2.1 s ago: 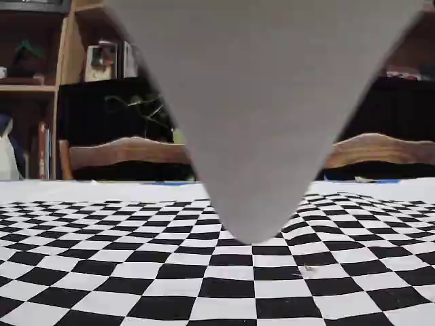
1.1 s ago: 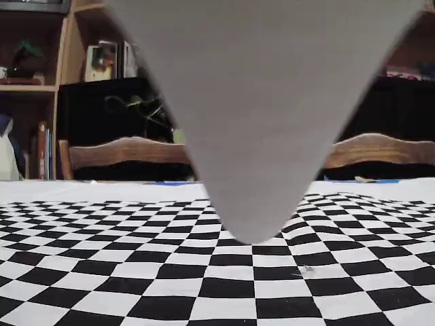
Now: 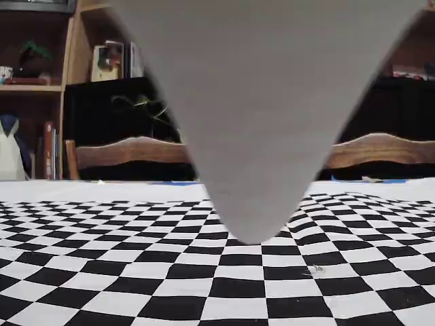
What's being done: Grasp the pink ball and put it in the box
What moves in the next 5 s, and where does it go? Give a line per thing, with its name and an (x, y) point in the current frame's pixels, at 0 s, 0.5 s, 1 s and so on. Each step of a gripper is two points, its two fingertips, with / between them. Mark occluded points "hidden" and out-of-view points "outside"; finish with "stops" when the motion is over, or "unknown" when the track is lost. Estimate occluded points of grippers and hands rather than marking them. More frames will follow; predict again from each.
white robot gripper: (249, 228)/(251, 242) (246, 161)/(248, 173) (242, 95)/(245, 104) (241, 56)/(243, 62) outside outside outside outside outside outside outside

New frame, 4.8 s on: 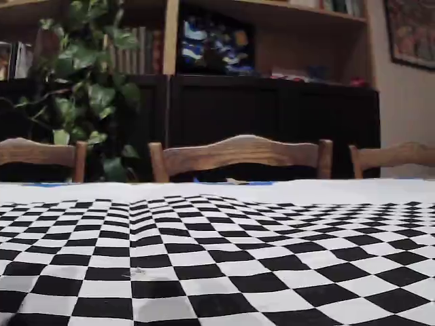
pink faceted ball: hidden hidden hidden hidden hidden (403, 220) (341, 222) (293, 223) (267, 223) (253, 223) (240, 224)

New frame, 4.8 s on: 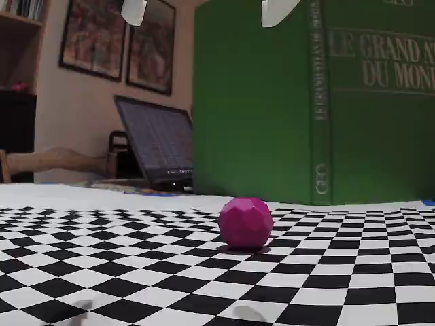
pink faceted ball: (245, 223) (231, 224) (217, 224) (210, 224) (208, 224) (208, 223) (208, 223) (209, 223) stops
white robot gripper: (135, 23)/(266, 24) (140, 38)/(265, 40) (144, 53)/(263, 55) (149, 77)/(261, 79) (155, 107)/(260, 110) (159, 130)/(258, 133) (162, 148)/(258, 151) (166, 165)/(257, 168) (168, 179)/(256, 182) (169, 189)/(256, 192) (169, 195)/(256, 198)

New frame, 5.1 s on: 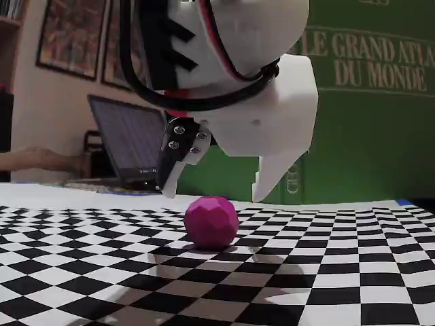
pink faceted ball: (211, 223) (209, 223) (209, 223) (209, 223) (209, 223) (212, 223) (213, 223) (213, 223) (214, 220) (219, 209) (225, 198)
white robot gripper: (169, 196)/(256, 199) (170, 203)/(255, 206) (171, 209)/(255, 212) (171, 215)/(255, 218) (172, 220)/(256, 223) (173, 221)/(256, 224) (173, 223)/(255, 225) (173, 224)/(255, 227) (175, 224)/(255, 226) (183, 214)/(257, 217) (191, 205)/(258, 207)

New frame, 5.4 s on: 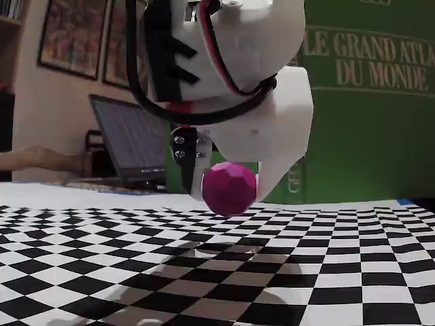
pink faceted ball: (229, 189) (228, 151) (228, 113) (227, 83) (227, 54) (226, 24) (226, 14) (226, 4) (226, 1) stops
white robot gripper: (198, 197)/(259, 199) (196, 161)/(259, 163) (195, 126)/(258, 126) (194, 97)/(258, 97) (193, 68)/(257, 68) (192, 39)/(257, 39) (193, 29)/(257, 29) (193, 19)/(258, 19) (192, 13)/(258, 13) stops

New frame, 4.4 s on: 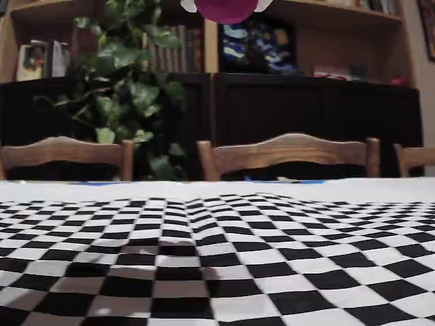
pink faceted ball: (226, 0) (226, 0) (226, 0) (226, 0) (226, 0) (226, 0) (226, 0) (226, 0) (226, 5) (226, 16) (226, 33)
white robot gripper: (191, 10)/(258, 10) (190, 10)/(258, 10) (190, 11)/(258, 11) (190, 11)/(258, 11) (190, 11)/(259, 11) (190, 12)/(259, 11) (189, 12)/(259, 12) (189, 13)/(259, 12) (189, 18)/(259, 18) (189, 32)/(260, 32) (189, 49)/(260, 49)

